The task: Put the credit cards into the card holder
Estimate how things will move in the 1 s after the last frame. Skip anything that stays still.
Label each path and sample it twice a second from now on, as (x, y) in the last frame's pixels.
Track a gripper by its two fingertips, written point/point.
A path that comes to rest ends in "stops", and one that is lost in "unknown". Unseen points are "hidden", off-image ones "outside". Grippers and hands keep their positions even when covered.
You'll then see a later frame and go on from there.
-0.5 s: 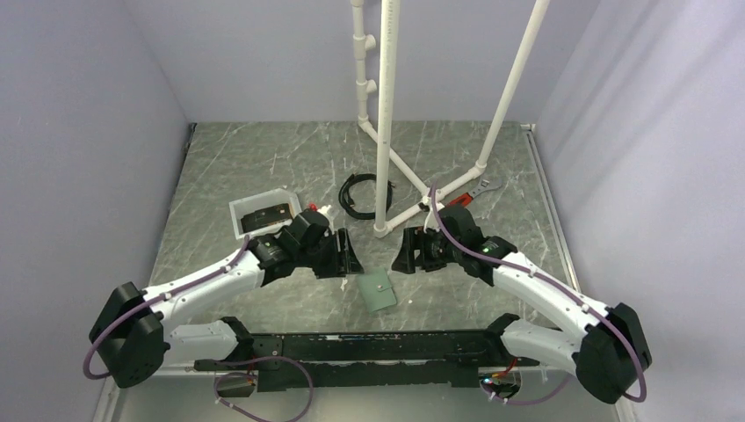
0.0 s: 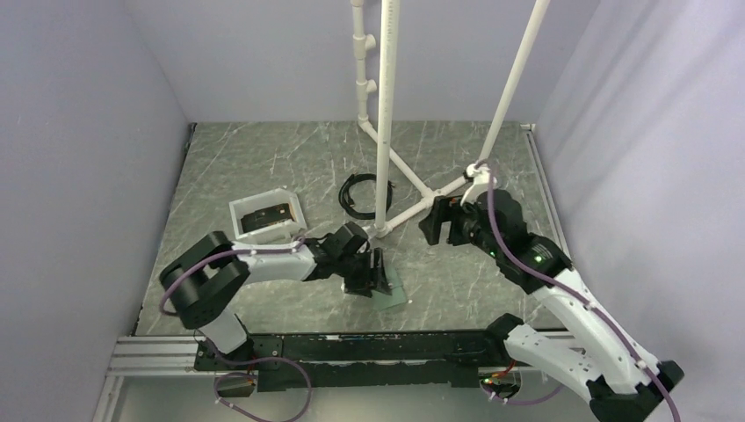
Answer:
green card holder: (388, 288) (424, 279) (424, 279)
robot's left gripper: (371, 293)/(389, 291) (406, 264)/(432, 264) (330, 198)/(357, 208)
robot's right gripper: (421, 223)/(452, 218) (465, 211)/(504, 211) (539, 197)/(584, 197)

